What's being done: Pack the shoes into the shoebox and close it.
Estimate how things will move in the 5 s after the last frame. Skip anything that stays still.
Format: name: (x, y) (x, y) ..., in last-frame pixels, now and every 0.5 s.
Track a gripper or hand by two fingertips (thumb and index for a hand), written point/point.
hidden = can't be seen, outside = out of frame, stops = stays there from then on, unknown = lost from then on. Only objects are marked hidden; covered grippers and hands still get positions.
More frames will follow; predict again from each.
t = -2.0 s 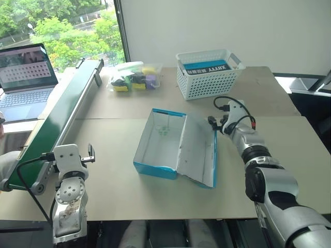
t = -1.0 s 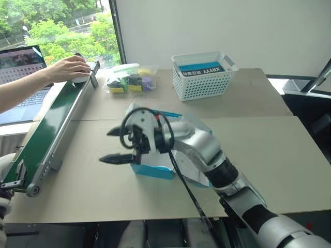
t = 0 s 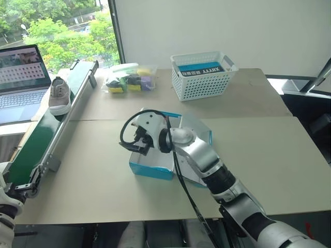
blue shoebox with hinged lid: (173, 147) (173, 147) (173, 147) (173, 147) (173, 147) (173, 147) (173, 147) (173, 147) (179, 148) (181, 148) (182, 148)
grey sneaker with white sole: (60, 97) (48, 118) (35, 139) (29, 146) (22, 141) (134, 117) (144, 118) (153, 117) (169, 142) (170, 143) (174, 142)
left gripper: (8, 171)/(39, 166) (9, 171)/(40, 167) (10, 171)/(41, 167) (11, 166)/(41, 166) (10, 156)/(40, 154) (122, 135)/(142, 137) (130, 136)/(151, 138) (135, 142)/(155, 155) (134, 140)/(153, 154) (120, 136)/(142, 148) (47, 143)/(76, 141)
right gripper: (119, 143)/(131, 124) (119, 142)/(132, 124) (119, 142)/(132, 123) (120, 140)/(132, 122) (121, 137)/(134, 119) (138, 125)/(145, 115) (143, 104)/(148, 102) (153, 106)/(157, 100) (164, 130)/(166, 123) (163, 112)/(166, 108) (135, 138)/(142, 120)

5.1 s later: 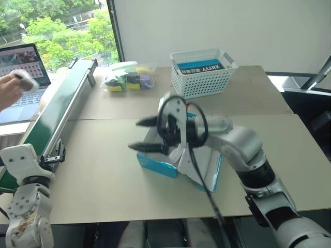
grey sneaker with white sole: (24, 82) (58, 77) (70, 85) (60, 101) (48, 120) (33, 139) (23, 151) (29, 153) (45, 164) (66, 190) (74, 195)
left gripper: (30, 145)/(60, 139) (22, 154)/(52, 150) (16, 160)/(46, 156) (18, 160)/(49, 157) (21, 160)/(52, 156) (17, 161)/(44, 157) (13, 158)/(33, 157) (25, 143)/(38, 143) (39, 132)/(47, 132) (39, 137)/(44, 135) (52, 145)/(64, 142)
right gripper: (128, 146)/(136, 124) (134, 156)/(141, 135) (133, 154)/(141, 135) (131, 154)/(140, 135) (132, 153)/(141, 134) (133, 152)/(143, 133) (133, 151)/(144, 133) (133, 141)/(145, 126) (136, 123)/(151, 115) stops
human hand: (14, 75)/(20, 80) (19, 78)/(23, 84) (2, 91)/(6, 98) outside outside outside outside outside outside outside outside

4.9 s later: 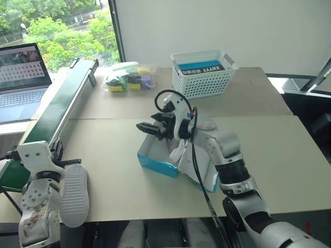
blue shoebox with hinged lid: (182, 148) (182, 148) (182, 148) (182, 148) (182, 148) (182, 148) (182, 148) (182, 148) (186, 144) (193, 138) (194, 136)
grey sneaker with white sole: (176, 143) (176, 143) (176, 143) (176, 143) (176, 143) (176, 143) (176, 143) (176, 143) (180, 138) (186, 131) (188, 128)
grey sneaker with white sole: (74, 195) (74, 195) (78, 196) (78, 194) (92, 175) (115, 147) (125, 143) (126, 143) (136, 132) (150, 114) (165, 98)
left gripper: (52, 143)/(59, 139) (53, 154)/(83, 156) (65, 181)/(91, 182) (67, 186)/(93, 186) (83, 169)/(104, 169) (110, 143)/(126, 142) (122, 137)/(137, 136) (123, 137)/(137, 137) (122, 140)/(138, 141) (121, 144)/(139, 149) (122, 147)/(141, 153)
right gripper: (136, 125)/(151, 116) (140, 127)/(154, 118) (140, 128)/(155, 119) (141, 126)/(156, 117) (136, 127)/(148, 119) (125, 131)/(134, 123) (116, 130)/(127, 124) (121, 131)/(130, 127) (133, 120)/(141, 116) (151, 103)/(158, 99) (169, 86)/(177, 81)

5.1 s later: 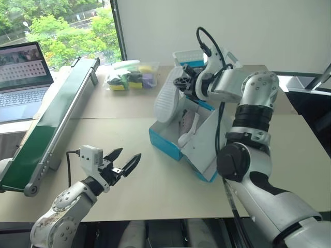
blue shoebox with hinged lid: (194, 136) (191, 136) (195, 143) (196, 144) (198, 144) (199, 144) (199, 144) (200, 145) (202, 146) (203, 146) (205, 144)
grey sneaker with white sole: (188, 128) (185, 129) (190, 139) (191, 139) (192, 139) (193, 139) (193, 139) (194, 141) (195, 142) (197, 141) (199, 140)
grey sneaker with white sole: (169, 95) (171, 126) (174, 138) (176, 138) (179, 137) (180, 137) (180, 137) (180, 140) (181, 142) (183, 142) (185, 141)
left gripper: (123, 148)/(141, 153) (123, 147)/(141, 152) (122, 150)/(140, 154) (123, 149)/(141, 154) (124, 147)/(142, 153) (127, 147)/(145, 153) (128, 148)/(146, 154) (126, 150)/(144, 156) (125, 154)/(142, 164) (127, 158)/(141, 174) (128, 159)/(139, 178)
right gripper: (173, 82)/(180, 78) (171, 116)/(175, 107) (172, 130)/(176, 122) (174, 124)/(179, 118) (179, 115)/(183, 110) (183, 118)/(186, 114) (180, 125)/(182, 122) (177, 129)/(180, 126) (182, 139)/(185, 137) (194, 154)/(198, 151) (213, 186)/(216, 182)

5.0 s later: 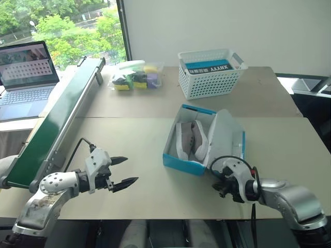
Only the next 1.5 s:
blue shoebox with hinged lid: (205, 144) (214, 140) (217, 126) (192, 131)
left gripper: (128, 159)/(139, 178) (136, 155)/(144, 175) (136, 154)/(146, 174) (133, 157)/(145, 176)
right gripper: (213, 186)/(216, 182) (227, 173)/(231, 170) (239, 137)/(245, 134) (179, 120)/(183, 118)

